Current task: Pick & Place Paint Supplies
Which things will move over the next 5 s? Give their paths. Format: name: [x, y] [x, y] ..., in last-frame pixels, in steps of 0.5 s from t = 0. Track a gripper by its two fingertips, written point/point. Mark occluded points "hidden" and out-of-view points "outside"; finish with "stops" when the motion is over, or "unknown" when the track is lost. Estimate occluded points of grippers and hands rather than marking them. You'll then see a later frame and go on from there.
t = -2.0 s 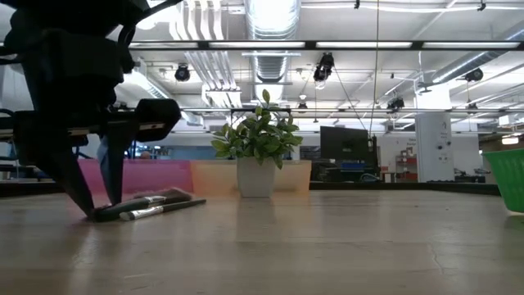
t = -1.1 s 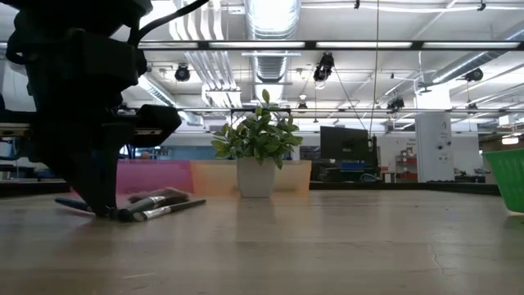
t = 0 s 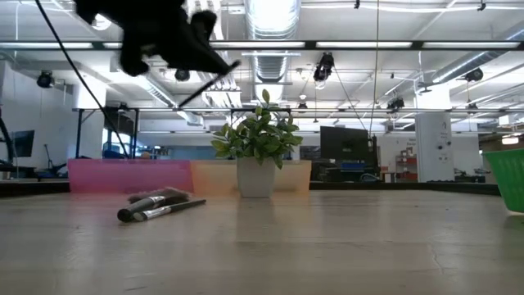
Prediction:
robot's left gripper: [223, 66]/[223, 66] [242, 63]/[242, 63] [261, 118]/[261, 118] [255, 134]/[255, 134] [250, 137]/[250, 139] [181, 145]/[176, 143] [151, 170]/[139, 175] [166, 160]/[155, 165] [162, 163]/[151, 166] [149, 182]/[138, 186] [148, 198]/[136, 202]

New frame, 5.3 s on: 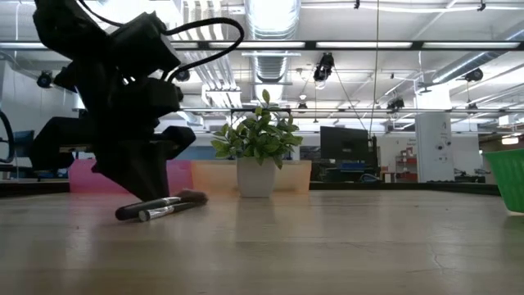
large black fan brush: [161, 204] [152, 189] [159, 109] [245, 56] [247, 105] hidden hidden hidden hidden hidden hidden
robot's left gripper: [153, 213]/[141, 216] [129, 213]/[128, 213] [170, 104]/[170, 104] [235, 57]/[235, 57] [241, 108]/[241, 108] [237, 140]/[237, 140] [231, 142]/[237, 143] [185, 141]/[183, 138] [134, 106]/[107, 111] [156, 162]/[126, 174] [141, 188]/[120, 194]

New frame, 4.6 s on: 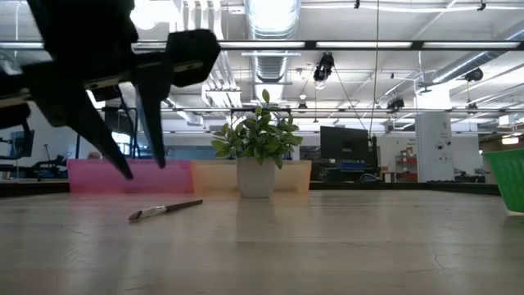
slim black paintbrush with silver ferrule: [165, 209] [165, 209] [165, 209] [156, 210] [157, 210] [164, 200] [175, 176] [200, 147] [228, 116] [238, 119] hidden
robot's left gripper: [162, 162]/[132, 174] [139, 195]/[119, 201] [148, 199]/[129, 205] [146, 212]/[127, 218] [157, 222]/[139, 228] [145, 229]/[143, 230] [172, 189]/[172, 189] [232, 78]/[232, 78] [271, 57]/[271, 57] [255, 96]/[255, 96] [257, 123]/[257, 123]

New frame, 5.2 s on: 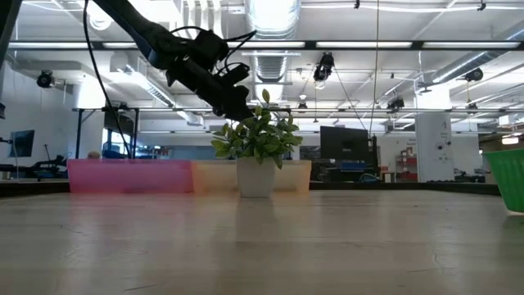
robot's left gripper: [255, 122]/[256, 123] [249, 103]/[253, 102] [202, 73]/[196, 66] [166, 63]/[158, 55] [154, 87]/[144, 81] [146, 103]/[134, 100] [148, 110]/[143, 109] [142, 128]/[136, 130] stops
robot's right gripper: outside outside outside outside outside outside outside [446, 1]/[443, 3] outside [495, 30]/[490, 32] [460, 47]/[457, 48]

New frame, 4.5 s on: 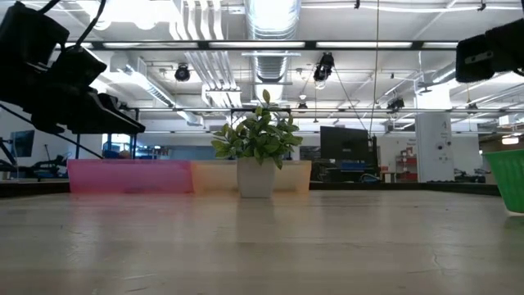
robot's right gripper: [495, 30]/[490, 32] [460, 47]/[457, 48] [415, 64]/[414, 65] [399, 82]/[399, 84] stops

